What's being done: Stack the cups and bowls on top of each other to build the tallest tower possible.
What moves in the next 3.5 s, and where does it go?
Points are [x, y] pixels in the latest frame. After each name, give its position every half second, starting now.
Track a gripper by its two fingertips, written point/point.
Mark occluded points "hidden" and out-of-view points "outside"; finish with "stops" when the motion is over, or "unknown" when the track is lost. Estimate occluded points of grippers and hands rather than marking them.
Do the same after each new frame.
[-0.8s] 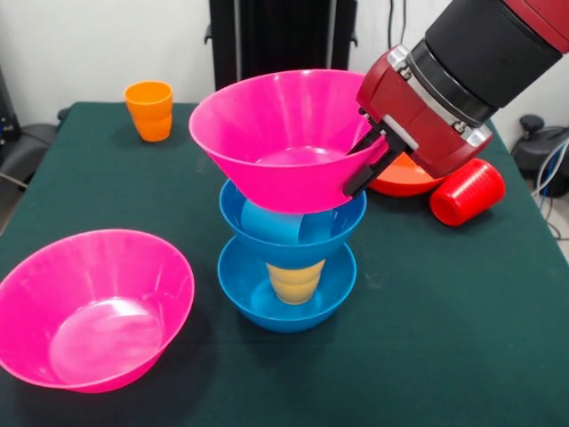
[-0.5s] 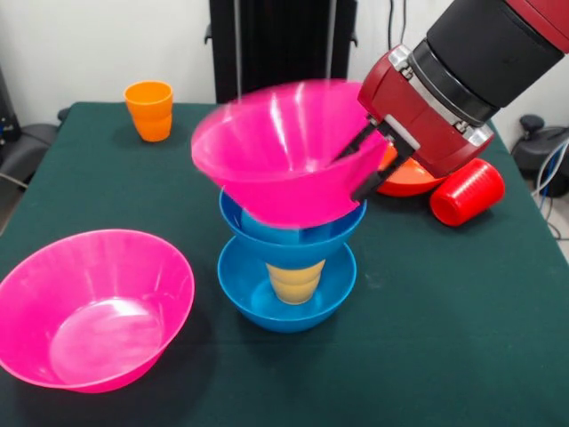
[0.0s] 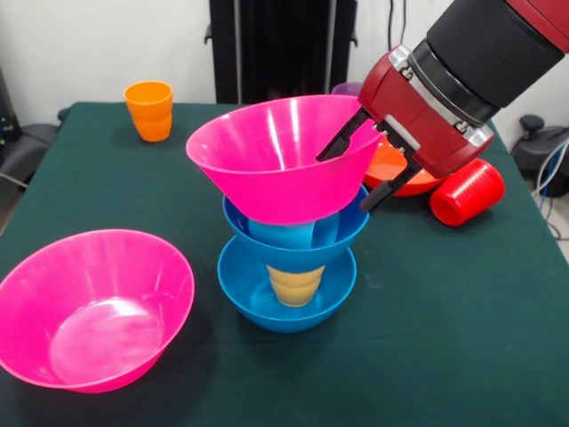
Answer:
gripper: [363, 207]/[331, 174] [365, 211]/[332, 178] [368, 185]/[336, 149] [385, 128]/[351, 89] [429, 107]/[388, 64] [475, 94]/[427, 47] [502, 130]/[454, 84] [524, 153]/[476, 114]

